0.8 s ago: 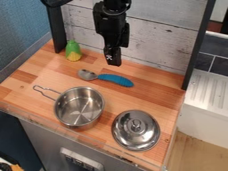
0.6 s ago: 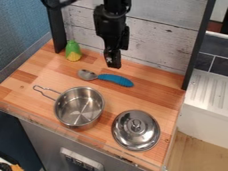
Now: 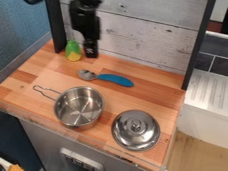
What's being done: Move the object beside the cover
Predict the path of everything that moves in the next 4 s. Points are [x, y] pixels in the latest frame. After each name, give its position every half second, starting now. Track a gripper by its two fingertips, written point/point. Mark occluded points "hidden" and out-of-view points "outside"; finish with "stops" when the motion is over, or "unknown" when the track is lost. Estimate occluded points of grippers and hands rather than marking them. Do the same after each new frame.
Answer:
green and yellow toy corn: [73, 51] [73, 51] [73, 51] [74, 52] [73, 55] [92, 45] [127, 69] [143, 86] [147, 98]
black robot gripper: [90, 57]/[95, 51] [78, 52]/[80, 44] [74, 56]/[76, 46] [73, 58]/[75, 49] [72, 59]/[74, 52] [90, 51]/[93, 43] [123, 75]/[128, 67] [139, 92]/[144, 84] [144, 105]/[148, 97]

